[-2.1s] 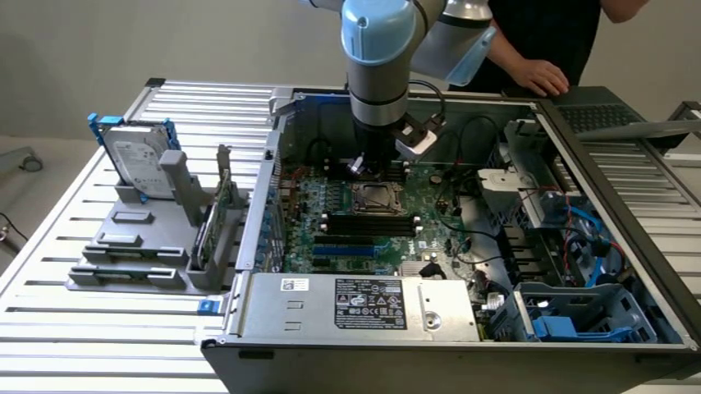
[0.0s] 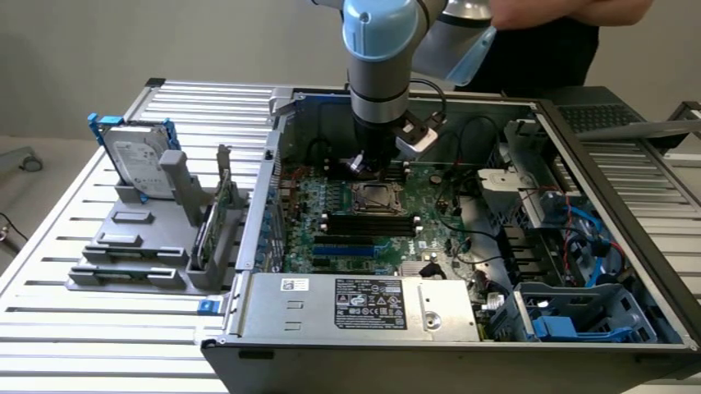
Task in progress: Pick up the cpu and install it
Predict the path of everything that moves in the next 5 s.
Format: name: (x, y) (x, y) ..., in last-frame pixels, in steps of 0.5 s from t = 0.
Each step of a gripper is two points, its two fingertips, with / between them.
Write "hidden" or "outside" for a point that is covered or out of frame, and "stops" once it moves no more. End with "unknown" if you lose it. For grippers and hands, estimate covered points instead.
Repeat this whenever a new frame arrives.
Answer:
gripper: (380, 178)/(380, 177) (380, 178)/(380, 177) (380, 177)/(380, 177) (379, 177)/(380, 177) (379, 177)/(379, 177) (379, 177)/(379, 177) (379, 177)/(379, 177) (379, 175)/(379, 175) (375, 173)/(375, 173) (368, 172)/(368, 172) (362, 172)/(362, 171)

